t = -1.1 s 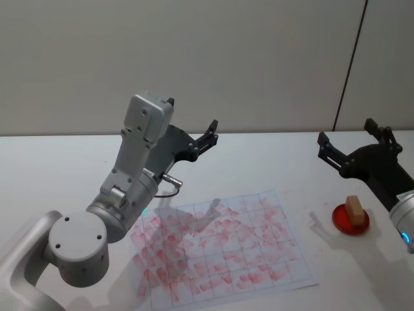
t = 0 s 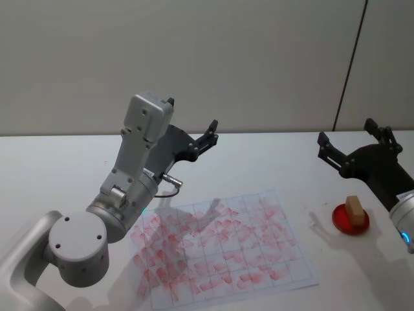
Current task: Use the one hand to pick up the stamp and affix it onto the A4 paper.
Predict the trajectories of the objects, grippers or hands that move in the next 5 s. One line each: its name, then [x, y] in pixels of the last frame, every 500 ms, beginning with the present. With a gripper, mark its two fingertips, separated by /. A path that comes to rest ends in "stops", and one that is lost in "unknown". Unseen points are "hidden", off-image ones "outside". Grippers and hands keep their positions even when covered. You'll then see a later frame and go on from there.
wooden block stamp: [355, 211] [355, 211] [355, 211] [355, 211] [355, 211] [355, 211] [355, 210] [348, 206] [317, 198] [272, 195] [247, 194]
robot's right gripper: [321, 139]/[365, 126] [322, 139]/[366, 126] [335, 149]/[380, 140] [338, 175]/[382, 169] [336, 195]/[379, 191] [337, 209]/[370, 206] [348, 213]/[362, 212] [344, 209]/[354, 207] [311, 201]/[320, 199] [264, 199]/[272, 196] [242, 197]/[249, 193]

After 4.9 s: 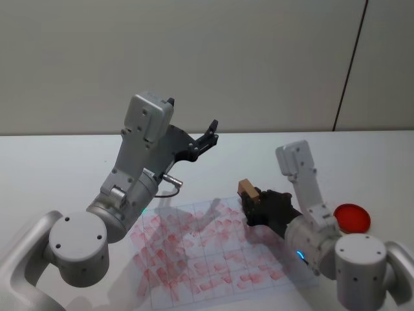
wooden block stamp: [249, 193] [239, 196] [235, 198] [234, 200] [250, 170] [270, 148] [305, 156] [323, 173] [337, 191] [351, 209] [351, 210]
robot's right gripper: [244, 197]/[252, 194] [235, 200]/[243, 196] [231, 204]/[239, 200] [231, 208]/[238, 204] [237, 189]/[245, 186] [266, 146]/[274, 143] [301, 158]/[311, 156] [329, 192]/[338, 190] [342, 212]/[351, 210] [335, 214]/[360, 210] [330, 195]/[372, 186]

